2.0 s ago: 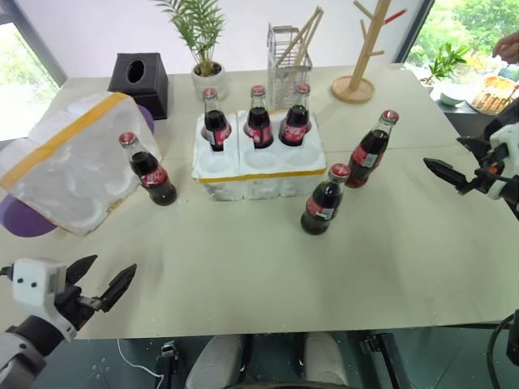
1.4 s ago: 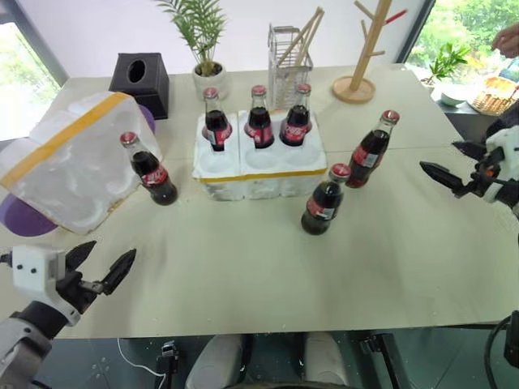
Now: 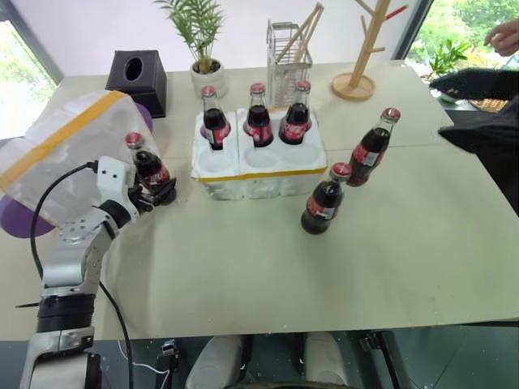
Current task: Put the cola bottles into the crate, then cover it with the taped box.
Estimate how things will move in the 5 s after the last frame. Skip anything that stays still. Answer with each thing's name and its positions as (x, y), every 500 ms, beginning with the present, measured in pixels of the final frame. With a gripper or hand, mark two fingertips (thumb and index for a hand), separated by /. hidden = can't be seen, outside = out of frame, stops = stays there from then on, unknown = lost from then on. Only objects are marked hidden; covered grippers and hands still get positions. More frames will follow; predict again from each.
glass cola bottle: (152, 171) (144, 154) (204, 118) (208, 131) (213, 144) (211, 147) (209, 149) (206, 149) (203, 150) (199, 151) (195, 152)
glass cola bottle: (324, 201) (328, 201) (322, 197) (322, 196) (321, 195) (318, 195) (315, 195) (312, 173) (310, 118) (285, 83) (242, 117)
glass cola bottle: (371, 149) (375, 149) (367, 147) (366, 147) (366, 147) (362, 146) (358, 146) (356, 146) (353, 145) (349, 144) (345, 143)
taped foam box with purple handles: (74, 163) (76, 161) (72, 161) (75, 160) (77, 158) (75, 160) (72, 162) (67, 163) (62, 165) (57, 169) (51, 171)
left gripper: (144, 171)/(176, 179) (146, 160)/(174, 172) (208, 125)/(230, 139) (211, 130)/(231, 146) (215, 134)/(233, 153) (204, 141)/(216, 168) (203, 165)/(210, 203) (223, 184)/(231, 221) (216, 177)/(227, 213) (201, 167)/(217, 203) (188, 156)/(209, 191)
right gripper: (438, 131)/(429, 84) (412, 158)/(410, 110) (407, 164)/(410, 118) (399, 164)/(405, 122) (391, 164)/(400, 125) (376, 188)/(389, 155) (341, 211)/(359, 183) (300, 191)/(320, 168) (282, 139)/(304, 121) (250, 105)/(272, 92) (218, 141)/(235, 125)
human hand: (491, 43)/(484, 44) (500, 44)/(494, 45) (489, 45)/(482, 45) (486, 42)/(479, 43) (484, 40)/(477, 40) (481, 34)/(474, 32) (479, 33)/(472, 30) outside outside outside outside

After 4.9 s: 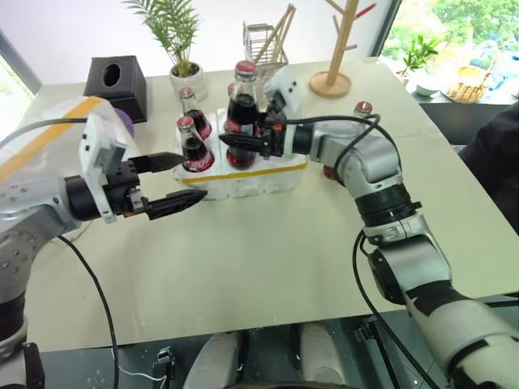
glass cola bottle: (196, 152) (191, 152) (186, 154) (181, 155) (177, 156) (177, 156) (186, 153) stops
glass cola bottle: (242, 118) (238, 113) (233, 116) (232, 128) (232, 140) (226, 148) (232, 146) stops
glass cola bottle: (346, 143) (341, 143) (336, 142) (333, 141) (329, 140) (330, 140) (337, 141) (339, 141) (339, 141) (342, 130) (319, 131)
taped foam box with purple handles: (52, 171) (49, 173) (47, 177) (42, 179) (38, 180) (38, 180) (48, 175) stops
left gripper: (187, 158)/(208, 192) (192, 150)/(212, 185) (191, 149)/(211, 183) (191, 151)/(211, 185) (191, 153)/(211, 187) (193, 152)/(213, 186) (205, 151)/(223, 188) (221, 148)/(236, 185) (229, 149)/(243, 188) (228, 151)/(243, 189) (211, 150)/(228, 187)
right gripper: (218, 136)/(236, 121) (217, 160)/(231, 143) (218, 158)/(230, 138) (218, 149)/(231, 132) (218, 139)/(232, 126) (206, 143)/(224, 128) (253, 155)/(272, 135) (326, 163)/(354, 147) (326, 154)/(354, 143) (320, 136)/(347, 125) (306, 135)/(332, 120)

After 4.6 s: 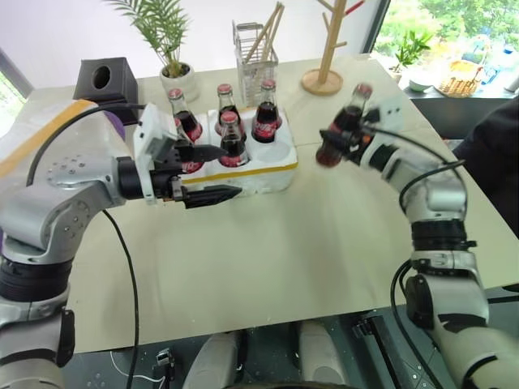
glass cola bottle: (342, 127) (314, 132) (285, 137) (275, 144) (277, 142) (271, 142) (271, 142) (275, 142) (277, 142) hidden hidden
taped foam box with purple handles: (48, 173) (49, 173) (51, 173) (51, 173) (57, 171) (47, 175) (49, 175) (76, 96) (207, 74) (228, 112) (233, 120)
left gripper: (228, 151)/(242, 189) (207, 149)/(224, 187) (185, 148)/(206, 185) (124, 145)/(147, 182) outside outside outside outside (120, 67)/(122, 86) (150, 101)/(154, 132) (116, 134)/(144, 166)
right gripper: (319, 132)/(346, 122) (303, 136)/(328, 120) (286, 140)/(310, 118) (321, 129)/(340, 99) (335, 130)/(346, 96) (337, 130)/(349, 94) (340, 134)/(350, 96) (358, 146)/(371, 110) (372, 163)/(384, 127) (372, 158)/(385, 123) (374, 169)/(388, 138)

